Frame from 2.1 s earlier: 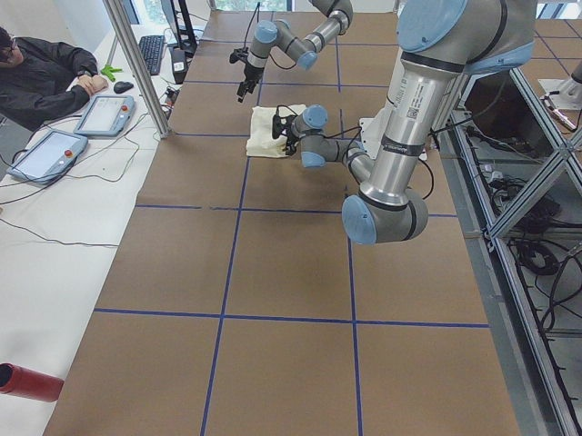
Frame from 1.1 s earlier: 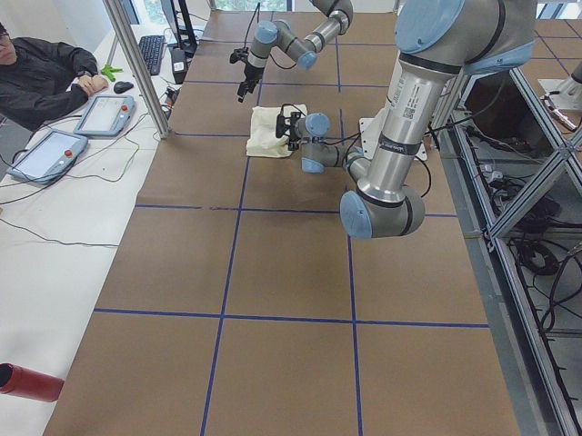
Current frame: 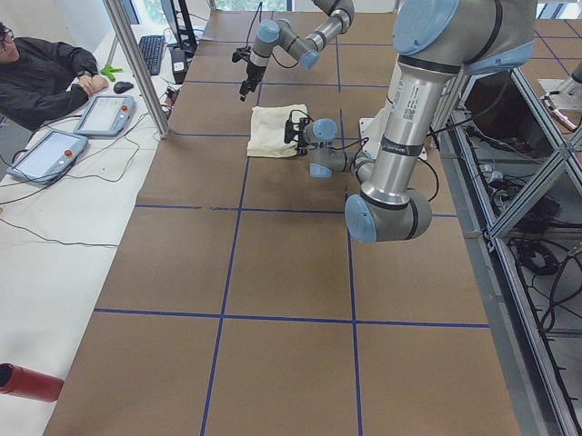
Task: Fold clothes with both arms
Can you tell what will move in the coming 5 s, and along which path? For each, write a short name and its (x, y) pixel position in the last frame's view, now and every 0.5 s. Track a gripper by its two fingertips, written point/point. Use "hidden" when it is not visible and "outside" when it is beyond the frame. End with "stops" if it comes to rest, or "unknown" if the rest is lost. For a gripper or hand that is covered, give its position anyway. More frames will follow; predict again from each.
robot's left gripper: (296, 149)/(298, 129) (300, 145)/(303, 124) (299, 135)/(302, 114) (298, 141)/(300, 120) (296, 149)/(298, 129) (294, 152)/(296, 132) (291, 145)/(293, 124) (280, 147)/(284, 128) (266, 172)/(277, 155) (240, 224)/(261, 208) (255, 301)/(273, 274)
robot's right gripper: (243, 101)/(252, 93) (243, 101)/(252, 93) (243, 101)/(252, 92) (243, 101)/(252, 92) (243, 101)/(252, 92) (243, 101)/(252, 92) (244, 96)/(252, 87) (249, 68)/(253, 59) (261, 31)/(261, 22) (281, 8)/(279, 0) (306, 9)/(304, 1)

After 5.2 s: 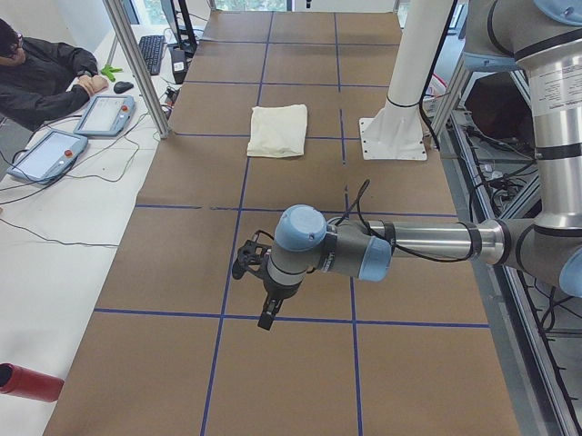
robot's left gripper: (265, 323)/(279, 291) (283, 325)/(291, 291) (286, 319)/(295, 287) (290, 315)/(300, 284) stops

